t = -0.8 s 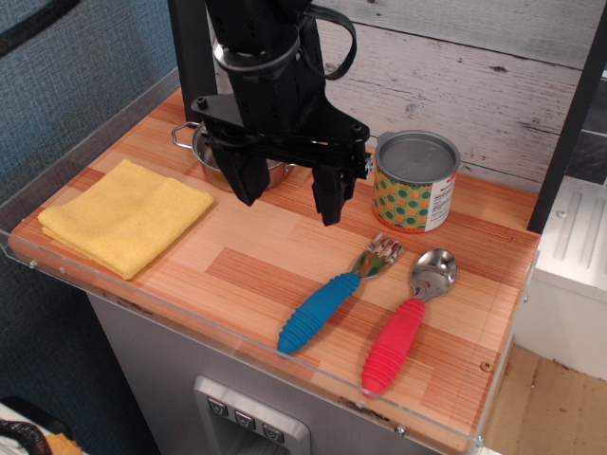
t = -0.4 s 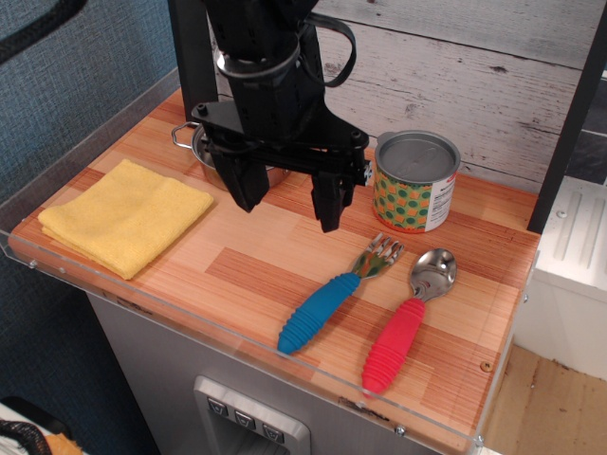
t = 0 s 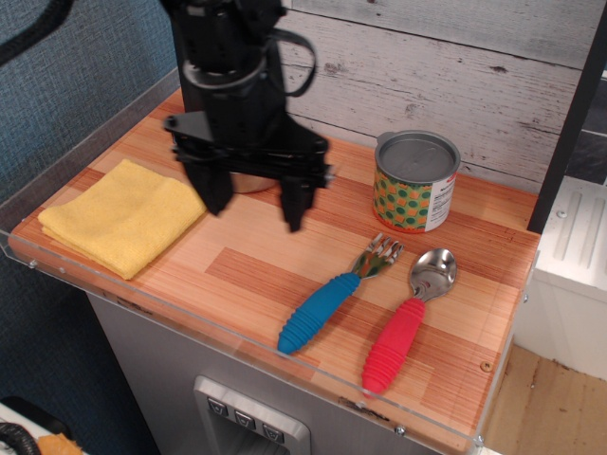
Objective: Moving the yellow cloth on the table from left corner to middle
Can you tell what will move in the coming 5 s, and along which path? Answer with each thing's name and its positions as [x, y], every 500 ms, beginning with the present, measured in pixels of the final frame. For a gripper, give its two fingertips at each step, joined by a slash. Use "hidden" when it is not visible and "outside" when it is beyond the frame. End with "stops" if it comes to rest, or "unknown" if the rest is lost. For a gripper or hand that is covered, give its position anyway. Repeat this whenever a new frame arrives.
yellow folded cloth: [126, 216] [126, 216] [126, 216] [127, 217] [129, 219] [132, 221] [139, 224] [156, 229] [179, 235] [199, 243] [213, 254]
black robot gripper: [214, 213]/[293, 230] [150, 210]/[219, 222] [127, 211]/[169, 218] [117, 215]/[143, 219] [116, 220]/[134, 223] [118, 226]/[130, 228] [131, 233]/[142, 235] [150, 240]/[161, 241] [173, 246]/[185, 247] [192, 253]/[204, 254] [207, 264]/[220, 265]

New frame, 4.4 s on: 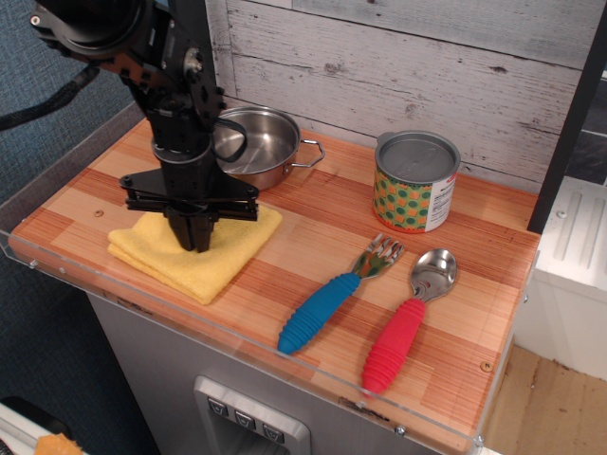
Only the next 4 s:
yellow folded cloth: [196, 241] [211, 252] [225, 263] [239, 275] [239, 282] [244, 282] stops
black robot gripper: [189, 250]/[201, 251] [204, 262]/[216, 263] [218, 274]/[232, 275] [233, 286]/[247, 287] [216, 286]/[248, 288] [186, 265]/[257, 268] [204, 236]/[284, 243] [247, 232]/[332, 244] [289, 228]/[379, 245]

